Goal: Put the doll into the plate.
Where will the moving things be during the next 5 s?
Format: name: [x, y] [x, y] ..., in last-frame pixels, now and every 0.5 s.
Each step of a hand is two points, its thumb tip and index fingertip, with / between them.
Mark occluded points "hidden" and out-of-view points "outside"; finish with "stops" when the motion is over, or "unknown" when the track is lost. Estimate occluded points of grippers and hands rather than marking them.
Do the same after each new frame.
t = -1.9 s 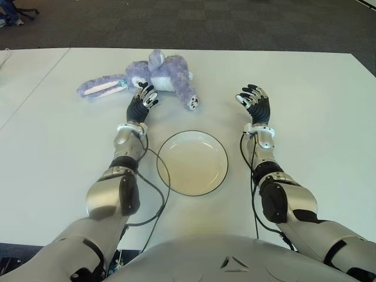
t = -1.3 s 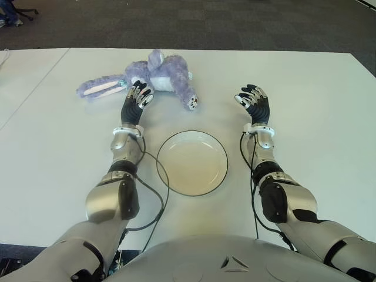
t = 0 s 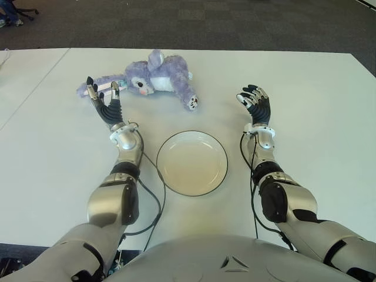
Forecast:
left robot hand: [114, 83]/[90, 78] [121, 84]/[92, 74] [129, 83]/[101, 69] [133, 75]/[106, 56] [135, 70]/[113, 45] [137, 75]/[122, 46] [137, 89]/[134, 59] [139, 101]/[142, 73] [137, 102]/[143, 73] [142, 100]/[147, 73] [149, 103]/[152, 75]

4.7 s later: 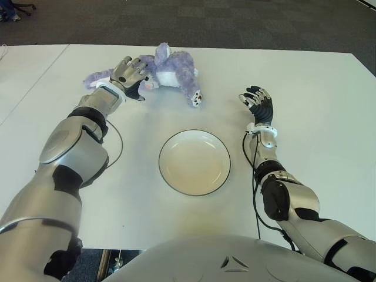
purple plush rabbit doll: [160, 72] [162, 74] [173, 78] [172, 80] [175, 76] stops
left robot hand: [145, 99]/[149, 72] [152, 106]/[154, 78] [156, 125]/[164, 101] [146, 149]/[158, 126] [106, 150]/[134, 128] [83, 145]/[120, 123] [82, 146]/[120, 124] [113, 94]/[135, 68] [147, 68]/[155, 44] [172, 55]/[171, 33] [174, 56]/[169, 36]

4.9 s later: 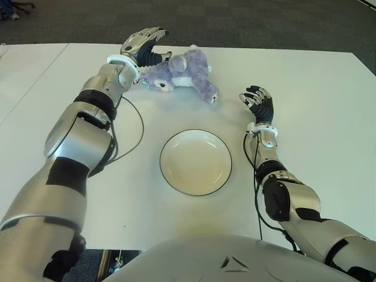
purple plush rabbit doll: [175, 76] [175, 76] [175, 77] [175, 78] [175, 79] [176, 79] [177, 80] [177, 80] [174, 83] [167, 90] [163, 95]
left robot hand: [172, 53]/[168, 33] [182, 66]/[175, 46] [176, 83]/[171, 62] [176, 92]/[171, 69] [176, 94]/[171, 71] [176, 97]/[172, 73] [176, 99]/[172, 75] [169, 103]/[169, 79] [154, 115]/[159, 91] [128, 137]/[140, 113] [109, 151]/[127, 126]

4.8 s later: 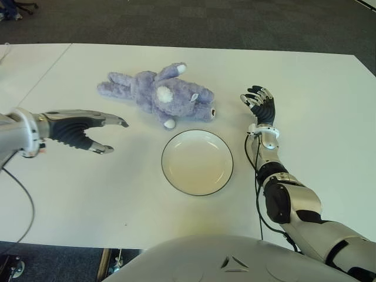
left robot hand: [113, 150]/[128, 126] [104, 153]/[126, 126] [102, 145]/[127, 117] [113, 123]/[131, 94] [124, 100]/[135, 70] [137, 86]/[144, 57] [152, 84]/[157, 59] [167, 83]/[171, 61] [169, 86]/[175, 67] [167, 92]/[170, 72] [168, 93]/[169, 76]

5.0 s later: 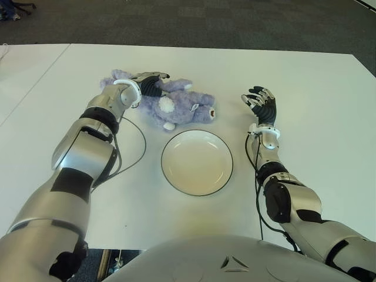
purple plush rabbit doll: [164, 100] [166, 103] [167, 106] [167, 106] [166, 105] [164, 103] [162, 102] [161, 95] [158, 85] [156, 69] [162, 51]
left robot hand: [168, 93]/[169, 76] [171, 92]/[170, 80] [173, 91]/[172, 83] [173, 90]/[170, 83] [170, 87]/[167, 80] [169, 86]/[164, 78] [167, 85]/[162, 76] [166, 78]/[162, 68] [165, 66]/[161, 55] [164, 51]/[162, 36] [169, 32]/[169, 13]

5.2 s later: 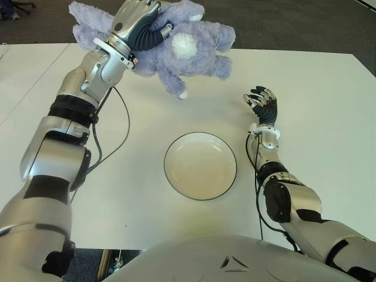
purple plush rabbit doll: [164, 45] [176, 55] [187, 67] [191, 97] [193, 116] [194, 125] [196, 135] [193, 140] [190, 146] [189, 151] [189, 154]
left robot hand: [171, 26]/[172, 5] [181, 35]/[183, 12] [190, 48]/[194, 23] [191, 78]/[196, 56] [192, 96]/[198, 77] [192, 104]/[198, 86] [193, 112]/[198, 95] [192, 117]/[197, 101] [191, 122]/[196, 107] [191, 128]/[196, 112] [192, 134]/[197, 114]

